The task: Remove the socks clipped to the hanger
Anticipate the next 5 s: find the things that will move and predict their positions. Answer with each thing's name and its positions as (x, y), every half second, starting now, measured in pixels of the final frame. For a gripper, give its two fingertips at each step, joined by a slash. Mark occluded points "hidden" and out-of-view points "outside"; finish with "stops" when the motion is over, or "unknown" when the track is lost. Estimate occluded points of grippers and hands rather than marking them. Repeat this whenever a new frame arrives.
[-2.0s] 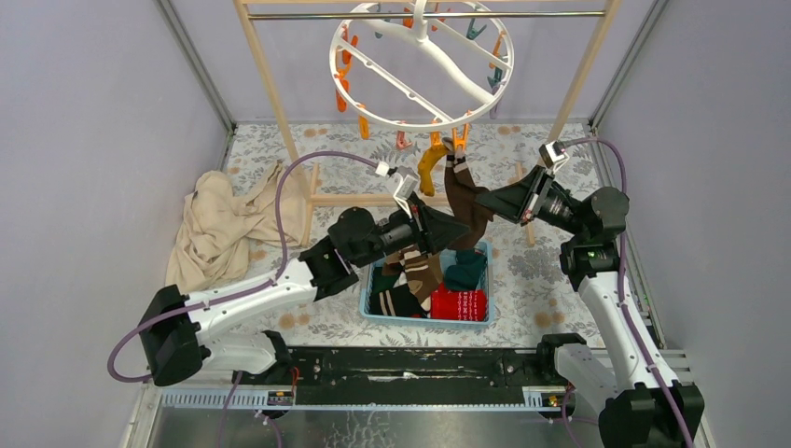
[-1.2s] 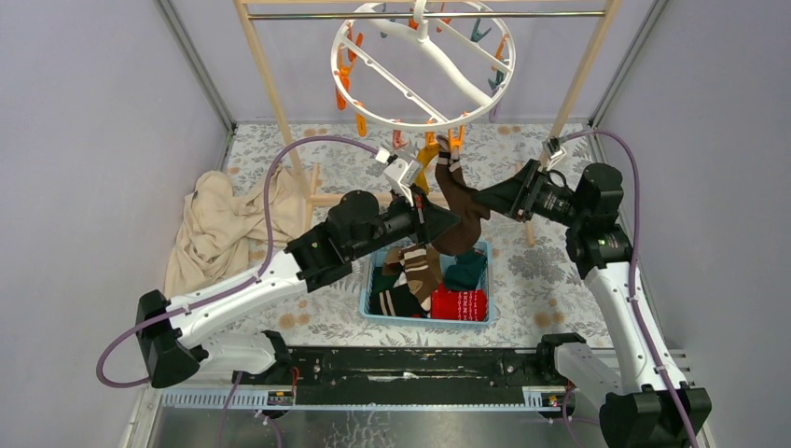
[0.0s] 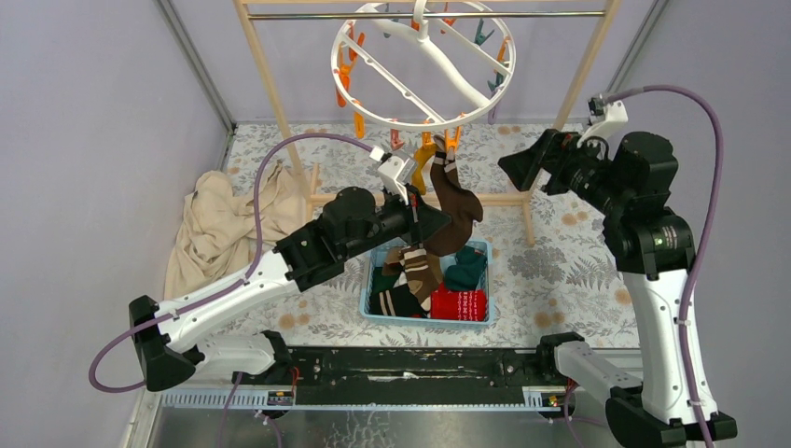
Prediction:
robot's right gripper: (502, 160)/(535, 158) (463, 133)/(500, 124) (433, 137)/(474, 119) (414, 180)/(453, 157) (431, 195)/(468, 176) (434, 189)/(469, 175) (435, 177)/(463, 167) (439, 152)/(463, 146) (460, 123)/(485, 119) (450, 132)/(475, 126) (444, 137)/(467, 133)

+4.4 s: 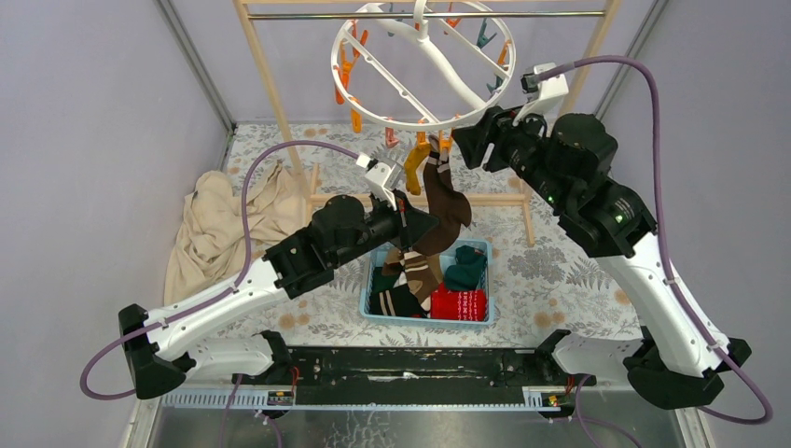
brown sock with striped cuff: (445, 204) (446, 204) (447, 204) (446, 204) (446, 204) (446, 204) (442, 214) (431, 246) (429, 246) (432, 255) (435, 262)
mustard yellow sock: (417, 167) (417, 167) (416, 167) (414, 167) (414, 167) (414, 167) (413, 166) (413, 166) (420, 165) (439, 162) (454, 162)
robot's left gripper: (438, 219)/(438, 219) (438, 221)/(438, 221) (440, 223)/(440, 223) (440, 223)/(440, 223) (440, 222)/(440, 222) (439, 222)/(439, 222) (439, 222)/(439, 222) (438, 223)/(438, 223) (439, 223)/(439, 223) (439, 228)/(439, 228) (443, 242)/(443, 242)
robot's right gripper: (454, 130)/(479, 124) (443, 139)/(466, 134) (429, 141)/(453, 135) (439, 140)/(463, 136) (432, 138)/(456, 133) (431, 136)/(455, 131) (439, 131)/(448, 129) (442, 132)/(443, 131) (433, 141)/(473, 134) (455, 170)/(502, 165) (475, 201)/(519, 199)

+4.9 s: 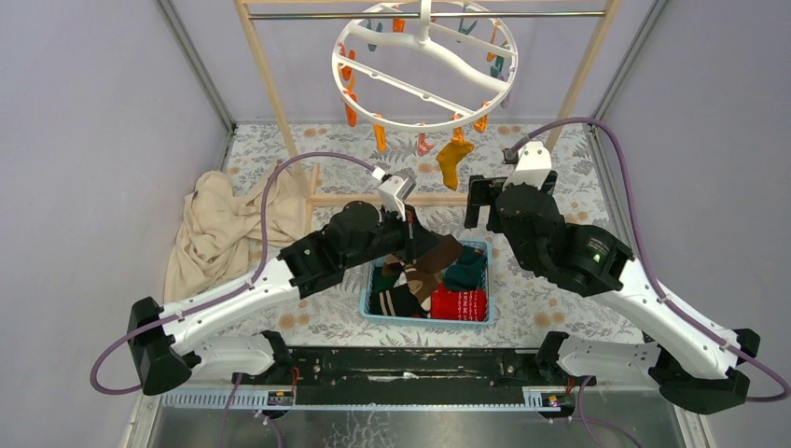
brown sock with striped cuff: (434, 260) (438, 270) (442, 278) (440, 277) (434, 275) (432, 273) (431, 272) (429, 267) (428, 261) stops
mustard yellow sock: (452, 162) (460, 160) (464, 158) (465, 157) (466, 156) (470, 155) (470, 155) (466, 155) (466, 157) (465, 162) (463, 153)
robot's left gripper: (441, 240)/(441, 240) (447, 253)/(447, 253) (449, 261)/(449, 261) (442, 265)/(452, 269) (434, 249)/(450, 254) (408, 272)/(421, 276) (404, 280)/(415, 282) (402, 275)/(413, 276) (398, 265)/(409, 266) (399, 255)/(415, 257) (403, 249)/(421, 251)
robot's right gripper: (471, 196)/(516, 193) (479, 212)/(522, 210) (476, 217)/(518, 213) (473, 219)/(515, 215) (458, 230)/(498, 224) (444, 265)/(476, 258) (445, 291)/(475, 285) (441, 280)/(470, 277) (437, 269)/(467, 266) (444, 261)/(477, 257) (446, 245)/(479, 239)

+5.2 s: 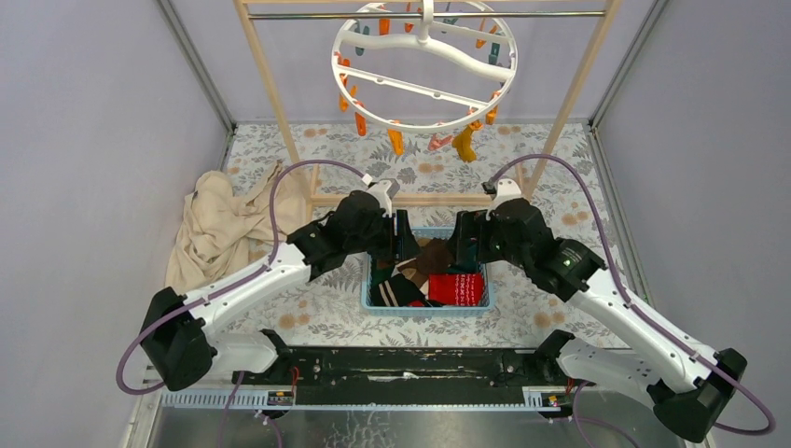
mustard yellow sock: (465, 145) (456, 160) (453, 162) (454, 161) (452, 161) (455, 157) (454, 160) (452, 167) (456, 169) (460, 170) (462, 163)
robot's left gripper: (403, 248)/(421, 250) (396, 244)/(424, 248) (394, 242)/(423, 247) (393, 243)/(422, 247) (392, 244)/(421, 249) (389, 246)/(418, 251) (388, 245)/(417, 250) (386, 244)/(415, 249) (385, 238)/(413, 244) (399, 217)/(426, 223) (400, 212)/(427, 218)
robot's right gripper: (448, 244)/(482, 238) (460, 233)/(491, 229) (455, 206)/(483, 203) (446, 186)/(475, 182) (432, 186)/(464, 182) (441, 174)/(458, 173) (451, 172)/(454, 171) (447, 181)/(447, 181) (441, 180)/(441, 180) (458, 186)/(458, 186) (468, 167)/(468, 167)

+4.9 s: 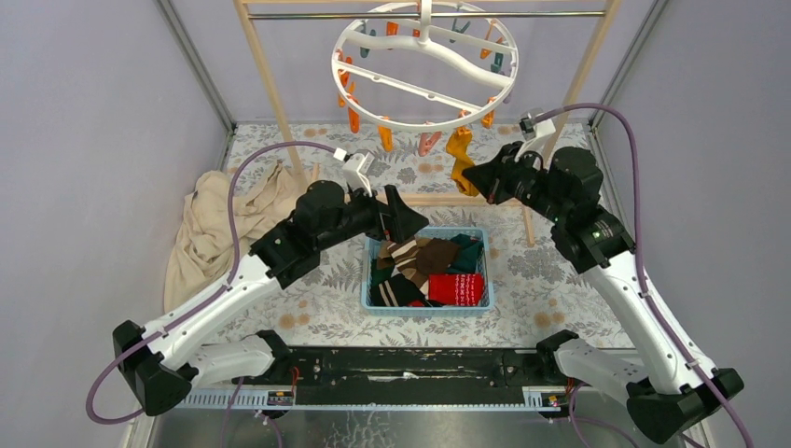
mustard yellow sock: (462, 163) (462, 162) (462, 165) (462, 167) (461, 168) (457, 167) (441, 167) (430, 166) stops
robot's left gripper: (400, 212)/(427, 218) (399, 206)/(425, 213) (406, 165)/(435, 171) (406, 139)/(434, 143) (383, 125)/(414, 127) (361, 116)/(392, 116) (350, 113)/(382, 111) (334, 107)/(367, 104) (335, 109)/(366, 106) (334, 119)/(365, 117) (338, 134)/(367, 135)
robot's right gripper: (466, 170)/(466, 170) (466, 164)/(466, 164) (465, 171)/(465, 171) (465, 172)/(465, 172) (466, 174)/(466, 174) (464, 174)/(464, 174) (445, 177)/(445, 177) (434, 176)/(434, 176) stops

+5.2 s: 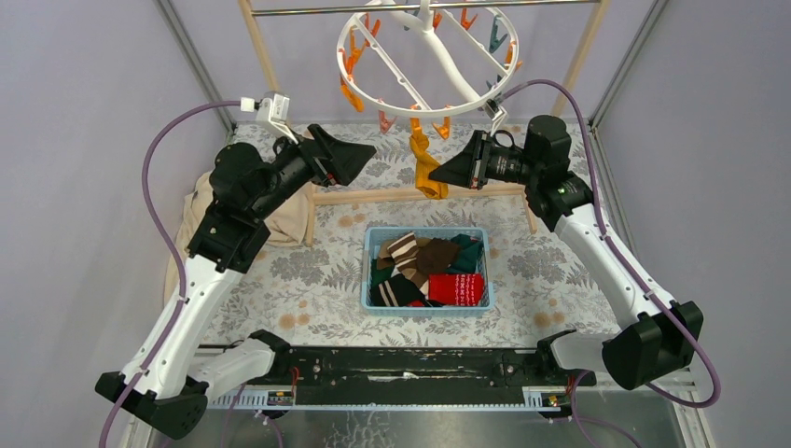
mustard yellow sock: (428, 166) (428, 166) (428, 166) (428, 166) (428, 166) (428, 167) (428, 168) (428, 168) (429, 168) (420, 164) (410, 160)
robot's left gripper: (347, 144)/(373, 146) (351, 148)/(376, 150) (358, 145)/(380, 148) (389, 148)/(410, 154) (398, 143)/(426, 157) (402, 136)/(431, 155) (401, 123)/(424, 141) (405, 116)/(426, 136) (405, 111)/(423, 129) (396, 121)/(420, 140) (371, 160)/(397, 169)
robot's right gripper: (430, 175)/(430, 175) (429, 175)/(429, 175) (429, 176)/(429, 176) (428, 175)/(428, 175) (429, 175)/(429, 175) (429, 175)/(429, 175) (429, 177)/(429, 177) (429, 177)/(429, 177) (428, 179)/(429, 179) (426, 184)/(434, 184) (427, 216)/(443, 218)

